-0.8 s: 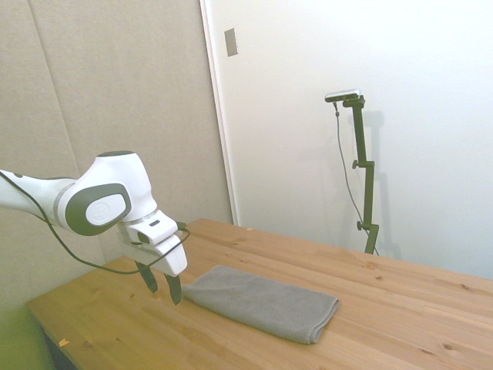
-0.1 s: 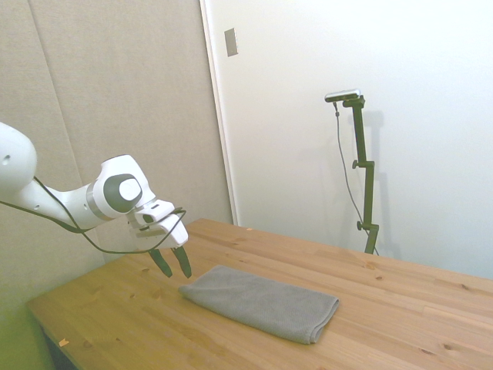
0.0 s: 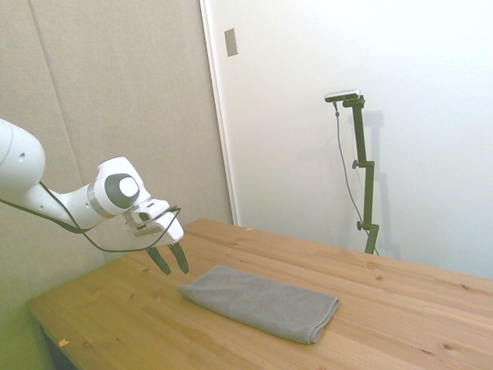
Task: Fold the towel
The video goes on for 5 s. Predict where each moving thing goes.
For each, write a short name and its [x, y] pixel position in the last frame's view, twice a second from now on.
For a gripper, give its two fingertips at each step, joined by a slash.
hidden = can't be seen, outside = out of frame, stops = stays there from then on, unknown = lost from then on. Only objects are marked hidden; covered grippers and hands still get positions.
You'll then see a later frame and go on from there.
gray towel: [262, 304] [262, 304] [262, 304] [262, 304] [263, 304] [263, 304] [263, 304] [263, 301] [266, 294] [279, 298] [286, 305]
gripper: [187, 272]/[170, 272] [186, 268]/[173, 274] [203, 271]/[193, 280] [212, 272]/[203, 282] [214, 272]/[205, 281] [214, 276]/[207, 281] [212, 280]/[210, 281] [213, 274]/[213, 274] [230, 252]/[230, 252] [263, 261]/[263, 261] [286, 276]/[286, 276]

